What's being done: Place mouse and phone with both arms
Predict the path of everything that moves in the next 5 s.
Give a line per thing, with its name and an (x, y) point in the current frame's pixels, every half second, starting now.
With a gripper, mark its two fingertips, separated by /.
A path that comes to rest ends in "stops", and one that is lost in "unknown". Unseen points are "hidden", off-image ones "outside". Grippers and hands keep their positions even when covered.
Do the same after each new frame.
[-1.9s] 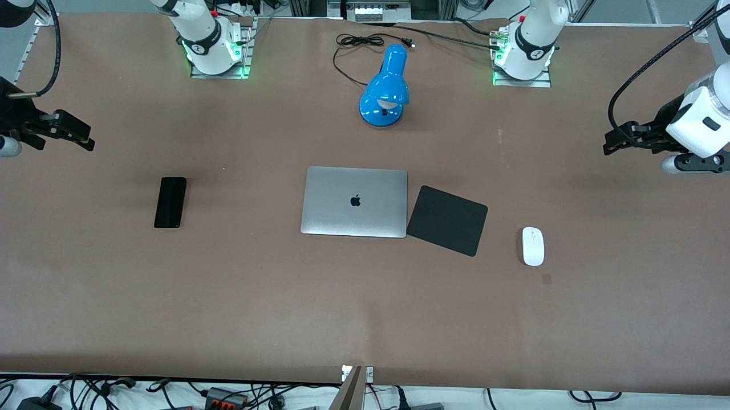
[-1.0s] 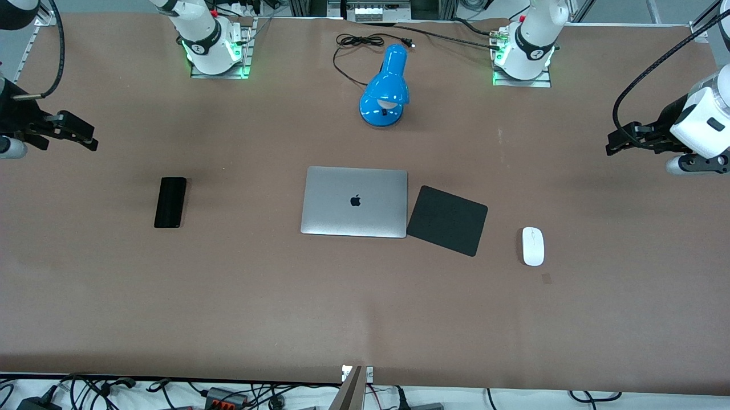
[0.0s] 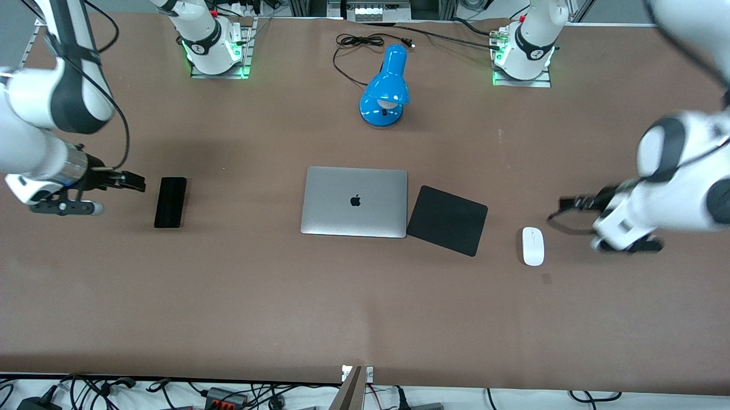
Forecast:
black smartphone: (170, 202) (170, 202) (170, 202) (170, 202) (170, 202) (170, 202) (168, 202) (169, 204) (201, 207) (248, 208) (271, 208)
white computer mouse: (533, 246) (533, 246) (533, 246) (533, 246) (533, 246) (533, 246) (528, 245) (509, 238) (477, 223) (463, 217) (456, 215)
robot's left gripper: (561, 204)/(598, 203) (534, 247)/(567, 248) (527, 249)/(558, 254) (523, 246)/(554, 251) (521, 244)/(551, 249) (520, 245)/(547, 250) (522, 246)/(542, 250) (499, 238)/(519, 242) (461, 221)/(481, 224) (453, 217)/(473, 220) (446, 214)/(466, 217)
robot's right gripper: (107, 186)/(142, 188) (136, 196)/(166, 198) (153, 201)/(181, 204) (155, 200)/(182, 203) (156, 200)/(183, 202) (157, 200)/(183, 203) (159, 200)/(181, 202) (149, 201)/(174, 202) (193, 208)/(218, 207) (235, 207)/(260, 207) (259, 206)/(282, 210)

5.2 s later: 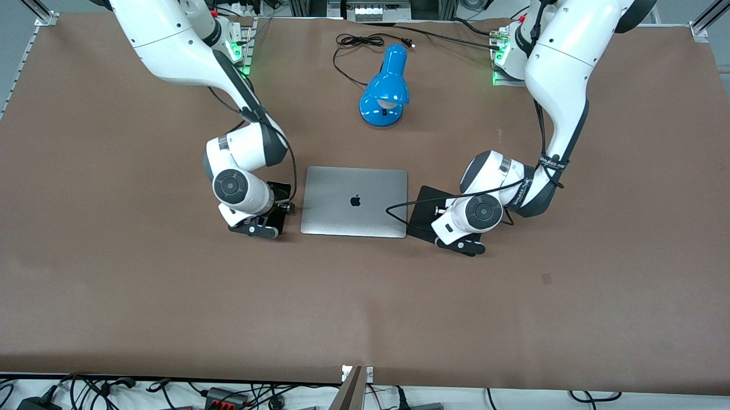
robot's left gripper: (442, 213)/(465, 217) (462, 221)/(494, 224) (528, 217)/(566, 214) (579, 181)/(622, 174) (574, 173)/(615, 170) (580, 167)/(621, 164) (615, 134)/(660, 129) (602, 154)/(646, 150) stops
robot's right gripper: (262, 205)/(285, 209) (268, 202)/(291, 206) (265, 203)/(293, 208) (239, 208)/(271, 214) (160, 213)/(201, 215) (89, 205)/(135, 204) (38, 190)/(85, 190) (33, 176)/(82, 176) (53, 154)/(98, 154) (51, 147)/(96, 147) (50, 147)/(96, 147)

